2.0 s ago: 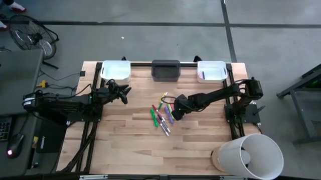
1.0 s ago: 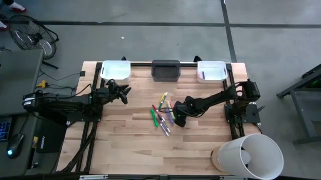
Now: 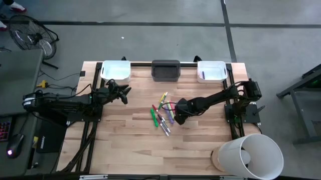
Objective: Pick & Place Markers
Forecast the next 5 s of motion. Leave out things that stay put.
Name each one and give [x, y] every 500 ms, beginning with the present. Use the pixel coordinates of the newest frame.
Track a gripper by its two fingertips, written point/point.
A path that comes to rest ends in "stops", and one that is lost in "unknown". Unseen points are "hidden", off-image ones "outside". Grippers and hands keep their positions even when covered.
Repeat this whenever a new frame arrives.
light purple highlighter: hidden hidden hidden [178, 99] [172, 87] [167, 74] [167, 68] [170, 66] [171, 66] [171, 67] [167, 72]
robot's right gripper: [184, 114]/[187, 112] [184, 112]/[185, 111] [183, 111]/[184, 110] [181, 103]/[182, 102] [172, 93]/[173, 92] [168, 78]/[169, 77] [170, 70]/[171, 70] stops

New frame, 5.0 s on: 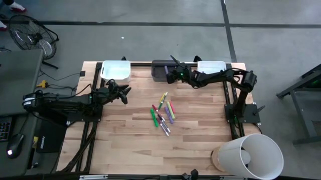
robot's right gripper: [170, 71]/[172, 71] [168, 72]/[170, 71] [169, 75]/[171, 73] [168, 89]/[170, 87] [170, 96]/[171, 95] [171, 111]/[173, 109] [171, 111]/[174, 108] [172, 115]/[176, 112] [173, 117]/[176, 114] [174, 116]/[176, 114] [175, 116]/[176, 115]

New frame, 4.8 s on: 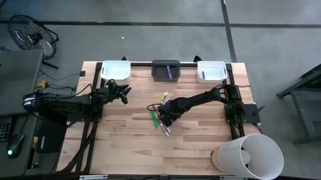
pale green highlighter: hidden hidden [171, 102] [163, 79] [164, 67] [163, 65] [164, 64] [166, 66] [168, 67] [169, 68] [163, 73]
robot's right gripper: [174, 116]/[175, 115] [178, 116]/[179, 114] [177, 108]/[178, 107] [167, 88]/[168, 87] [169, 74]/[170, 73] [168, 66]/[169, 65] [168, 71]/[169, 69] [171, 73]/[172, 72] [173, 74]/[174, 73] [172, 76]/[173, 75] [171, 77]/[173, 75]

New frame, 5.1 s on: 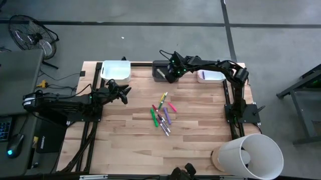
robot's right gripper: [170, 78]/[173, 76] [166, 74]/[169, 72] [170, 86]/[172, 82] [176, 102]/[178, 98] [173, 103]/[176, 100] [172, 105]/[175, 102] [171, 106]/[174, 103] [171, 108]/[174, 105] [171, 110]/[174, 106] [171, 110]/[173, 107] [172, 109]/[173, 109]

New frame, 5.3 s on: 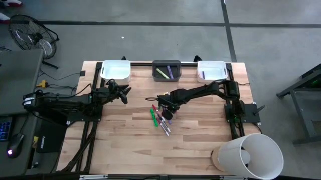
pink marker: hidden hidden hidden hidden [199, 87] [202, 81] [206, 73] [211, 67] hidden hidden hidden
robot's right gripper: [173, 109]/[174, 108] [176, 106]/[176, 106] [182, 103]/[183, 103] [194, 94]/[195, 94] [196, 90]/[197, 89] [199, 79]/[199, 79] [204, 73]/[205, 73] [209, 68]/[210, 68] [207, 71]/[207, 71] [205, 73]/[206, 72] [204, 73]/[206, 72]

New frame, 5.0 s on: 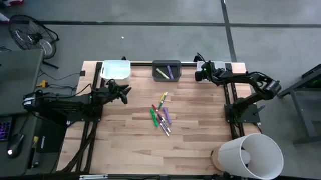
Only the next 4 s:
robot's right gripper: [204, 73]/[206, 72] [205, 70]/[207, 70] [203, 70]/[206, 70] [193, 71]/[195, 70] [189, 74]/[191, 72] [176, 83]/[177, 78] [172, 93]/[173, 86] [166, 99]/[167, 92] [167, 104]/[170, 99]

